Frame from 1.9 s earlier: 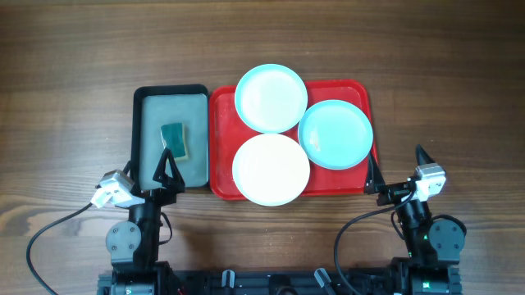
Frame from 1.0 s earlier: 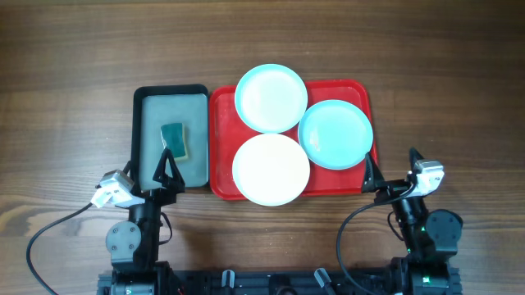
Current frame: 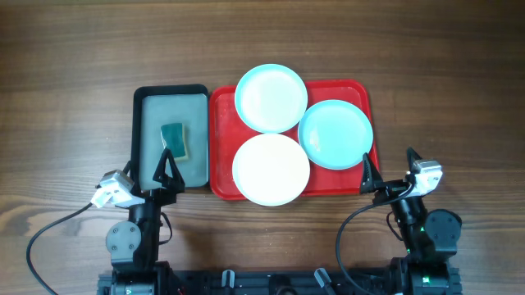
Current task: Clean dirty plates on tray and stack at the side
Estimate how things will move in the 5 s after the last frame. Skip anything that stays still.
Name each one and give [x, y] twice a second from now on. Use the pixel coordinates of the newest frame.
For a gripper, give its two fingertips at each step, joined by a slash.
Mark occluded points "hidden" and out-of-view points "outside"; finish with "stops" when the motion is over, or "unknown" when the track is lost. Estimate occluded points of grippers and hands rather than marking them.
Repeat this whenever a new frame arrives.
robot's left gripper: [133, 162]/[165, 151] [137, 161]/[169, 151] [101, 122]/[146, 107] [88, 83]/[135, 62] [135, 123]/[142, 120] [142, 132]/[155, 127] [145, 128]/[158, 123] stops
robot's right gripper: [367, 155]/[407, 149] [366, 154]/[406, 148] [392, 107]/[440, 100] [386, 57]/[424, 62] [313, 106]/[335, 105] [309, 163]/[320, 162] [307, 163]/[311, 162] [306, 164]/[307, 164] [302, 165]/[305, 165] [301, 165]/[304, 165] [303, 169]/[304, 169]

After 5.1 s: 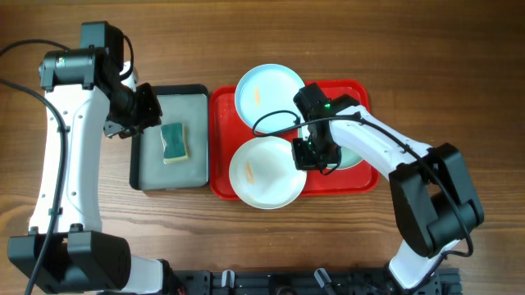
green and yellow sponge: [174, 143] [174, 143] [174, 143] [174, 143] [174, 143] [174, 143] [175, 145] [154, 97] [157, 108] [161, 116] [171, 128]
robot's left gripper: [145, 128]/[158, 122] [145, 127]/[164, 118] [159, 121]/[168, 118] [167, 137]/[177, 134] [169, 141]/[179, 138] [175, 144]/[176, 144] [176, 147]/[177, 147] [153, 93]/[153, 93] [156, 118]/[156, 118] [163, 121]/[163, 121] [170, 127]/[170, 127]

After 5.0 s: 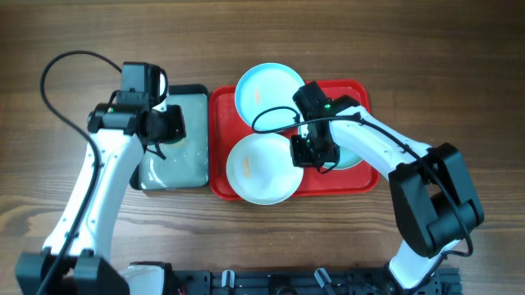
green and yellow sponge: [171, 128] [190, 136] [216, 143] [230, 151] [244, 160] [242, 162] [240, 165] [248, 158] [255, 152] [266, 149] [271, 151]
robot's left gripper: [170, 127]/[170, 127] [195, 139]/[195, 139] [228, 146]/[228, 146] [239, 161]/[239, 161] [245, 164]/[245, 164] [263, 174]/[264, 174] [244, 167]/[244, 167] [246, 168]/[246, 168] [265, 169]/[265, 169] [271, 152]/[271, 152] [279, 161]/[279, 161]

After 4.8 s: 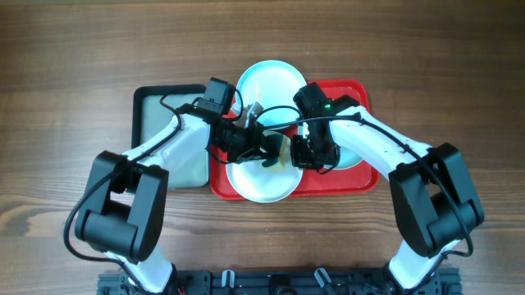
white plate: [264, 166] [264, 167] [263, 167] [264, 168] [263, 164] [257, 149] [215, 111] [172, 82] [150, 65] [154, 63] [249, 71]
green and yellow sponge: [275, 151] [265, 151] [254, 156] [253, 166] [235, 167] [169, 157] [149, 156] [153, 157] stops
robot's left gripper: [277, 155]/[277, 155] [277, 171]/[277, 171] [253, 156]/[253, 156] [246, 165]/[246, 165] [251, 151]/[251, 151] [140, 146]/[140, 146] [142, 150]/[142, 150] [149, 153]/[149, 153] stops
robot's right gripper: [300, 168]/[300, 168] [300, 168]/[300, 168] [299, 169]/[299, 169] [299, 169]/[299, 169] [299, 168]/[302, 169] [302, 169]/[302, 169] [261, 92]/[261, 92] [208, 74]/[208, 73] [170, 34]/[170, 34] [185, 49]/[185, 49] [280, 40]/[280, 40]

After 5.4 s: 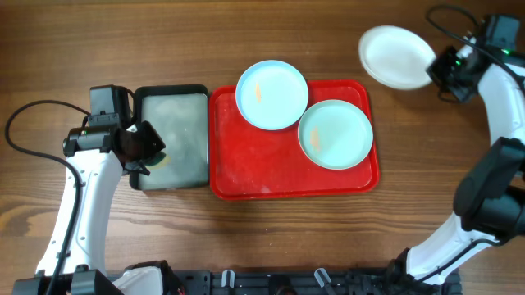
white plate: [397, 57] [410, 106] stops
light blue plate: [272, 95] [272, 95] [272, 95] [270, 96] [264, 108] [258, 123] [254, 125] [251, 126] [250, 126] [249, 129] [248, 131]
green and yellow sponge: [155, 155] [167, 122] [171, 124] [171, 124] [171, 124] [175, 123] [194, 118] [214, 113] [217, 111] [219, 118] [223, 128]
robot's left gripper: [151, 150]/[151, 150] [168, 124]/[168, 124] [173, 125]/[173, 125] [173, 126]/[173, 126] [173, 126]/[173, 126] [169, 105]/[169, 105] [218, 101]/[218, 101] [220, 108]/[220, 108] [220, 107]/[220, 107] [224, 111]/[224, 111] [224, 128]/[224, 128]
robot's right gripper: [435, 78]/[435, 78] [439, 129]/[441, 131] [374, 66]/[390, 74] [295, 86]/[309, 85] [292, 124]/[295, 124] [293, 123]/[297, 123] [281, 119]/[288, 117] [281, 111]/[284, 111] [283, 117]/[285, 117] [280, 126]/[280, 126] [281, 126]/[281, 126]

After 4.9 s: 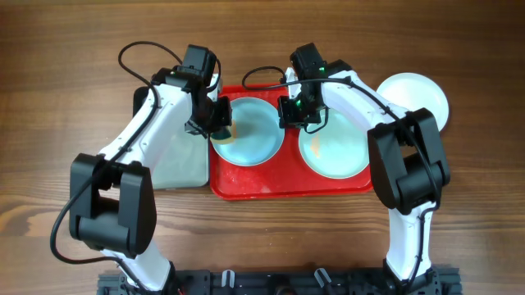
light blue plate: [248, 131] [248, 132] [250, 131] [251, 131] [252, 130] [253, 129] [253, 129] [252, 129] [252, 129] [236, 112] [217, 91]
green and yellow sponge: [222, 128] [227, 126] [235, 119] [244, 110] [238, 119] [242, 130] [246, 123] [220, 121] [173, 149] [165, 153] [167, 152]
robot's left gripper: [223, 127]/[223, 127] [230, 121]/[230, 121] [235, 129]/[235, 129] [265, 135]/[265, 135] [229, 118]/[229, 118] [232, 136]/[232, 136] [268, 135]/[268, 135] [189, 118]/[190, 118] [162, 150]/[162, 150] [161, 143]/[161, 143] [164, 140]/[164, 140]
robot's right gripper: [281, 126]/[281, 126] [282, 127]/[282, 127] [283, 127]/[283, 127] [286, 126]/[286, 126] [285, 126]/[286, 126] [285, 126]/[285, 126] [286, 126]/[286, 126] [285, 126]/[286, 126] [280, 124]/[292, 124] [282, 121]/[282, 121] [292, 76]/[292, 76]

